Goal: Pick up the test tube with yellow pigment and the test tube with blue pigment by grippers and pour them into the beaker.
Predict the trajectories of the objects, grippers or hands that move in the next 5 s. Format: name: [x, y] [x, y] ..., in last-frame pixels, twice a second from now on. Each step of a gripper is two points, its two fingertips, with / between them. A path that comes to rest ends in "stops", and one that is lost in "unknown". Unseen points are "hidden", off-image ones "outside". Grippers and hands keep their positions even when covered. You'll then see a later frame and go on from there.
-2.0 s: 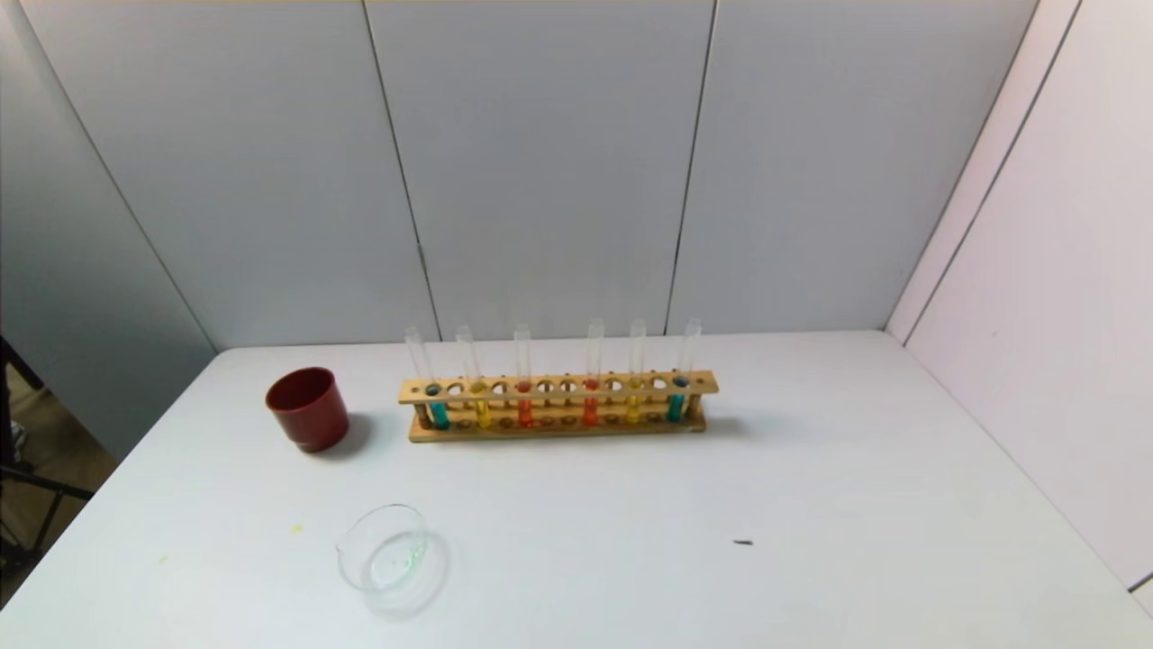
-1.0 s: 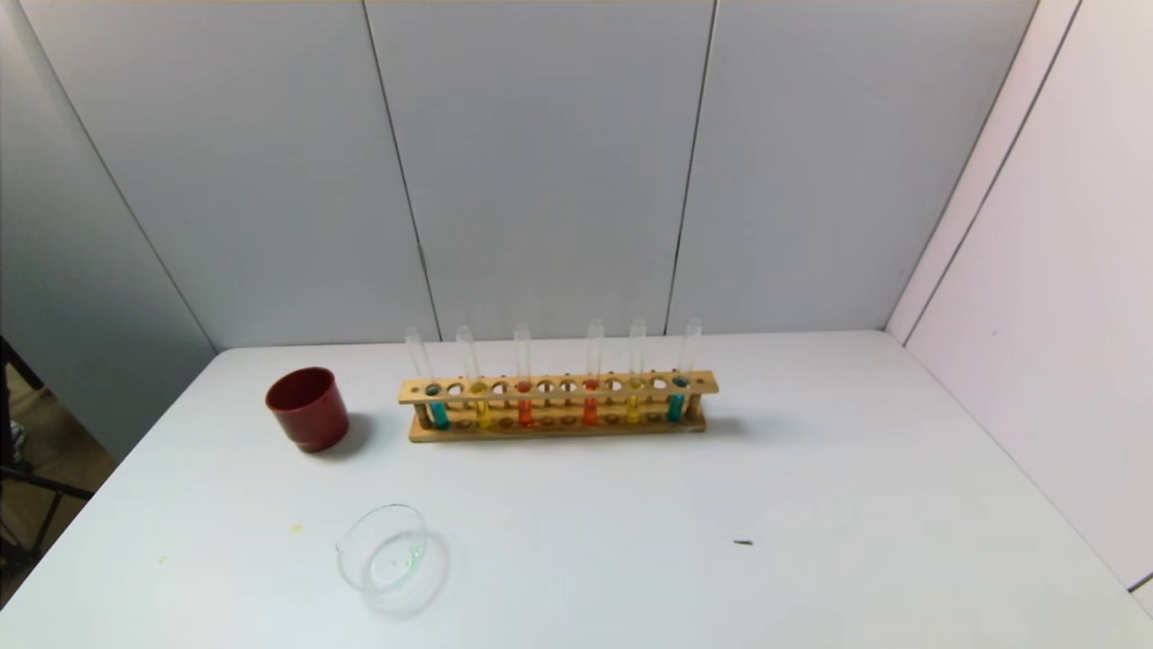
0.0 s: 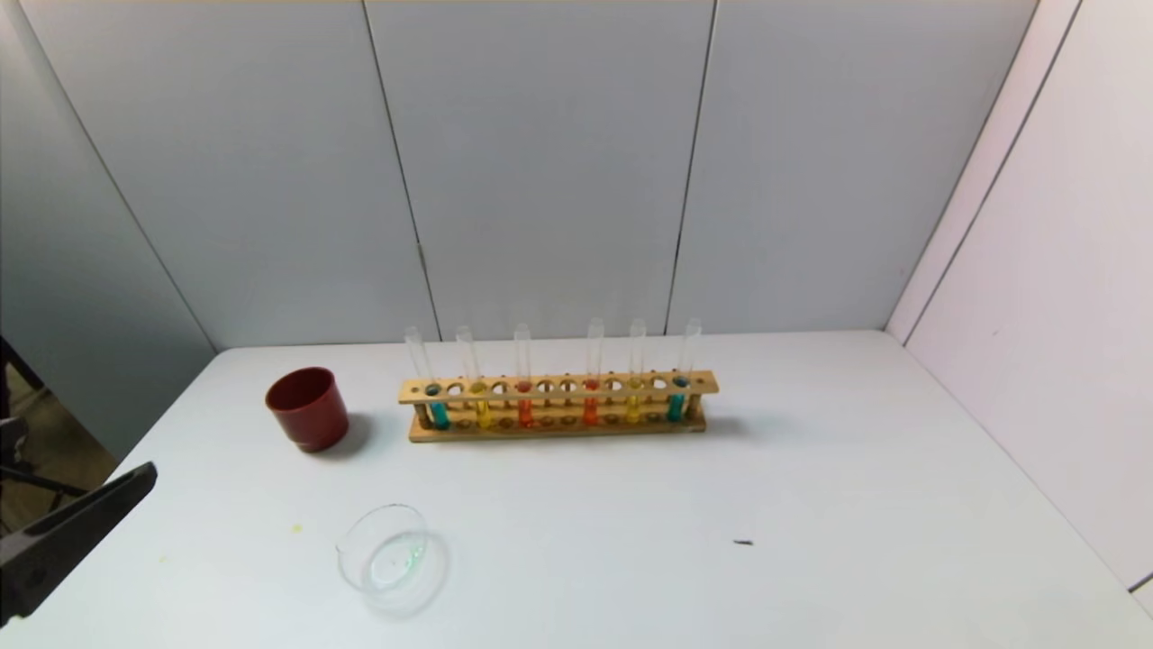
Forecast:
test tube with blue pigment: [427, 379] [427, 379] [427, 379] [427, 379] [427, 379] [427, 378] [426, 377] [421, 369] [418, 356] [416, 344] [410, 324]
robot's left gripper: [40, 434]/[154, 471] [231, 348]/[318, 378] [318, 331]/[396, 349] [350, 343]/[422, 357] [366, 349]/[434, 362] [380, 354]/[444, 366] [402, 351]/[424, 355] [410, 344]/[421, 346] [414, 336]/[426, 339] [413, 331]/[425, 335] [407, 302]/[419, 305]

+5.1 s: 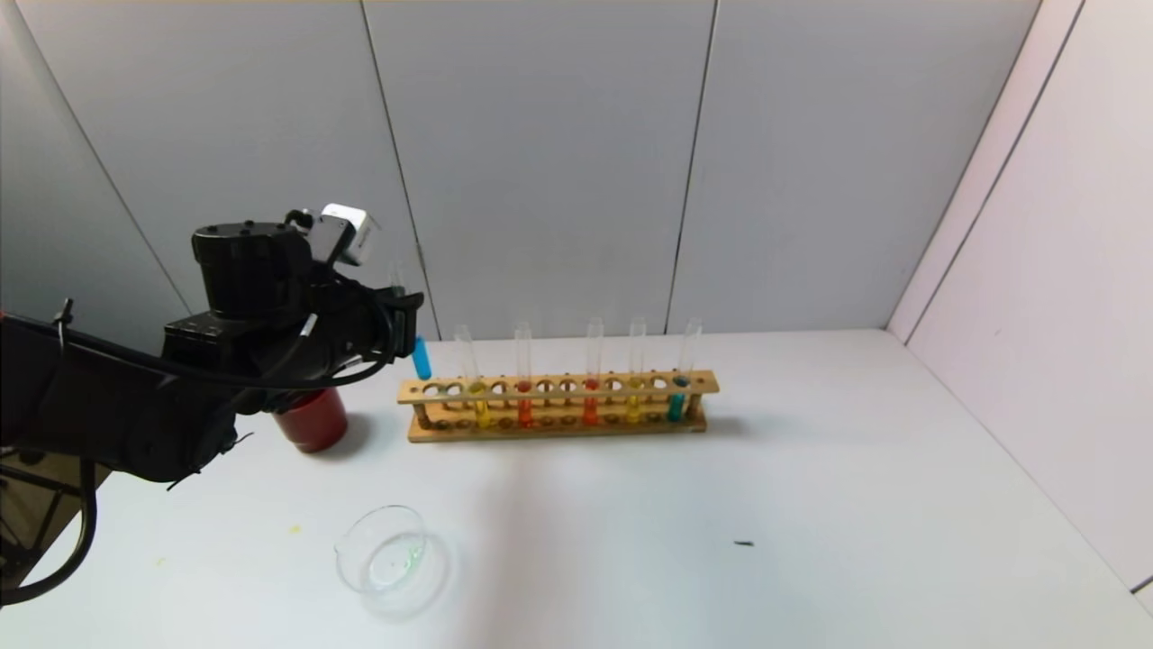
test tube with blue pigment: [409, 321] [379, 311] [312, 377] [243, 470] [213, 514] [212, 545] [211, 577] [247, 569] stops
robot's left gripper: [406, 296]/[418, 300] [382, 276]/[395, 279] [319, 343]/[333, 349] [262, 432]/[276, 442] [248, 472]/[260, 484] [240, 528]/[248, 544] [255, 543]/[261, 560] [282, 544]/[288, 560] [294, 549]/[298, 565] stops

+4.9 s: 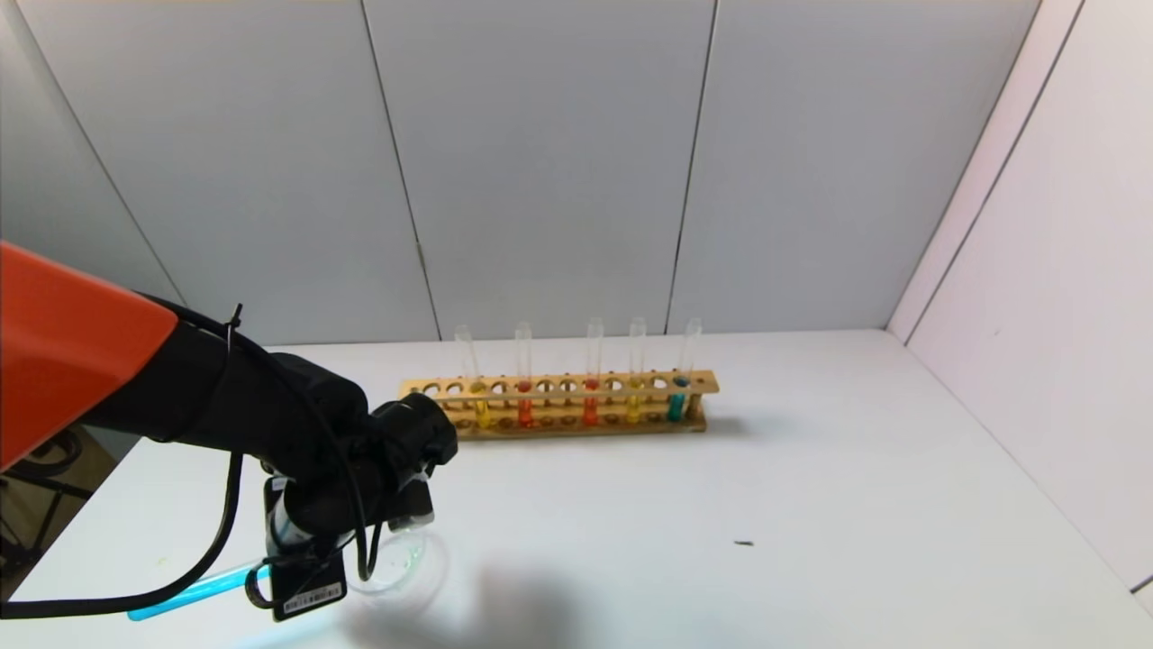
test tube with blue pigment: [249, 575] [245, 575] [243, 570] [243, 561] [245, 550] [250, 548] [250, 548] [254, 547] stops

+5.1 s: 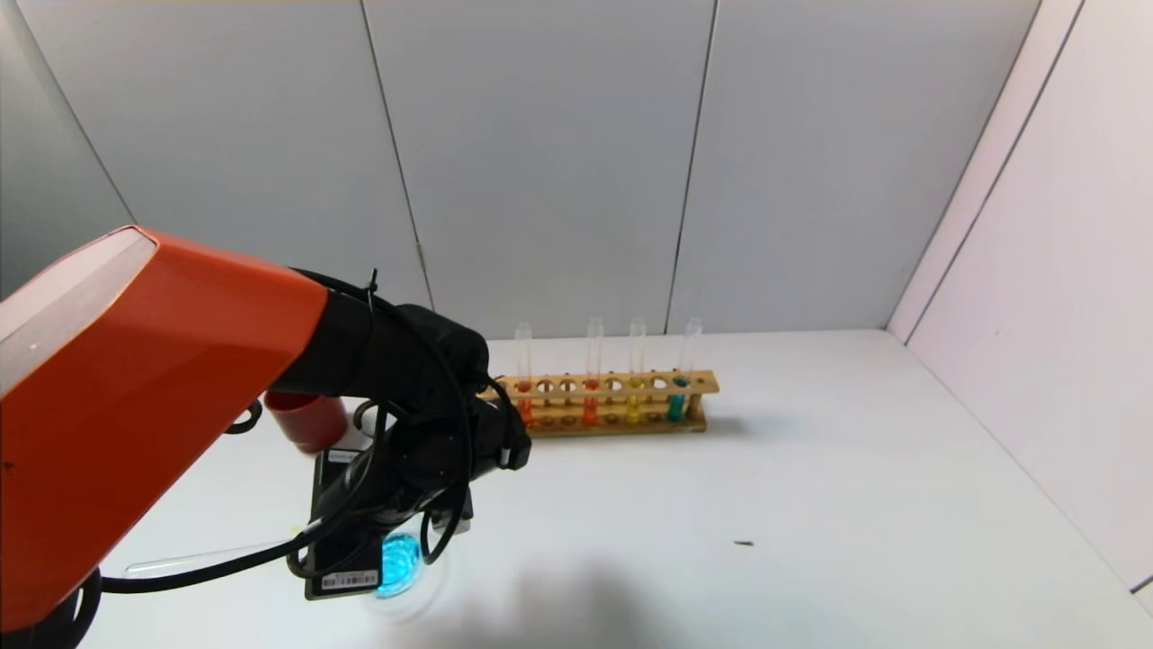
test tube with blue pigment: [259, 553] [271, 558] [297, 508] [302, 360] [247, 287] [264, 304] [267, 321] [270, 339] [276, 361] [286, 376] [291, 379]
robot's left gripper: [312, 541]/[310, 559] [316, 536]/[318, 554] [336, 479]/[345, 492] [310, 321]/[327, 324] [236, 244]/[252, 244] [252, 267]/[267, 265] [258, 299]/[273, 297] [260, 311]/[274, 308] [265, 325]/[278, 323] [274, 357]/[286, 354] [263, 367]/[303, 358]

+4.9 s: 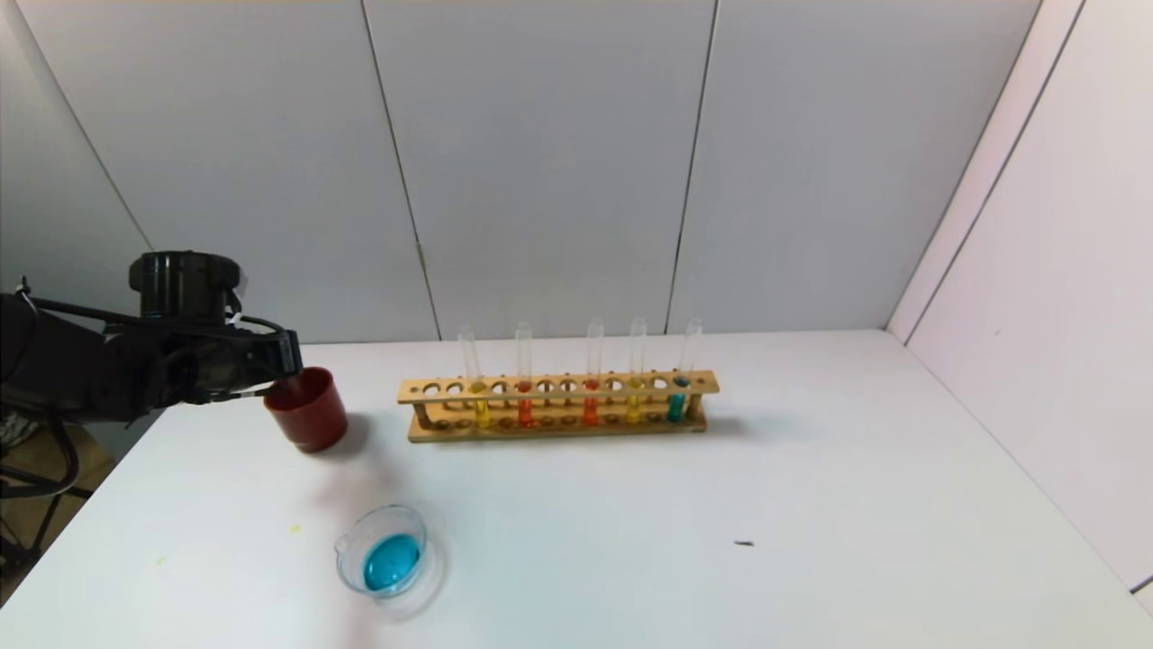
robot's left gripper: [269, 365]/[295, 359] [242, 358]/[318, 342] [247, 338]/[334, 324] [281, 343]/[377, 339] [351, 378]/[447, 386] [395, 370]/[482, 376] [420, 356]/[499, 359] [427, 355]/[502, 358] [440, 353]/[496, 355] [462, 359]/[474, 359] [460, 357]/[471, 357]

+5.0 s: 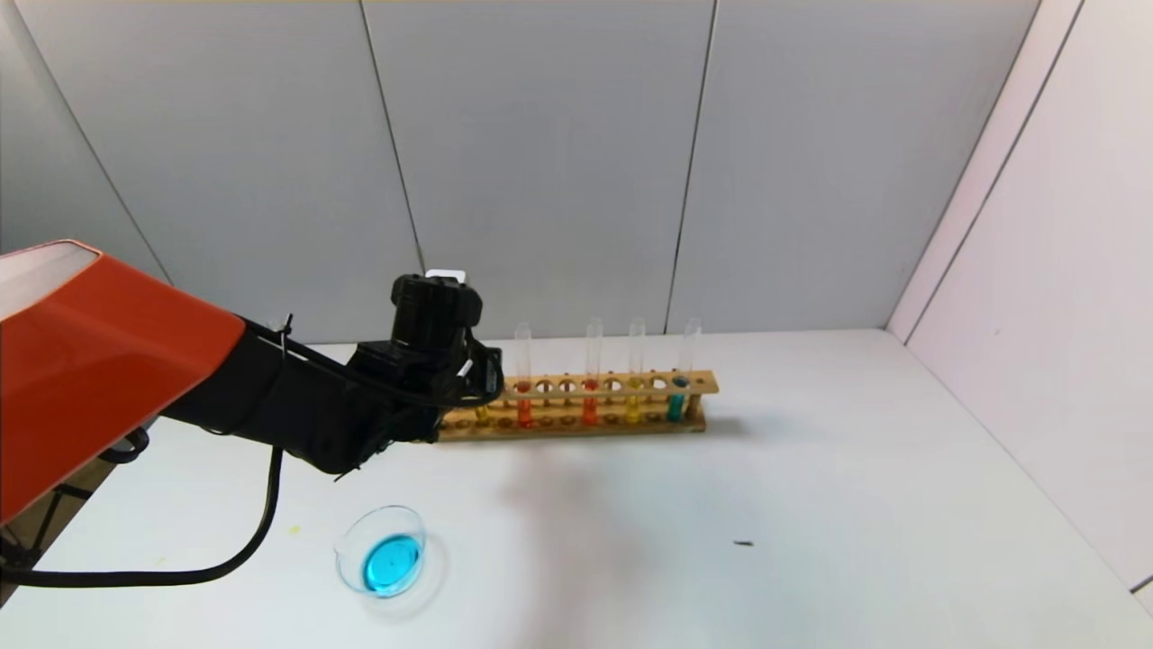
test tube with yellow pigment: [472, 371] [462, 354] [450, 332] [418, 343] [379, 366] [340, 390] [309, 430] [277, 470] [253, 505] [249, 527] [245, 549]
robot's left gripper: [460, 357]/[471, 357] [455, 340]/[466, 341] [452, 311]/[464, 313] [439, 281]/[452, 282] [401, 288]/[415, 290] [342, 357]/[356, 362] [316, 415]/[329, 422] [309, 457]/[321, 466] [280, 477]/[289, 489] [267, 505]/[274, 519] [267, 529]/[272, 545]

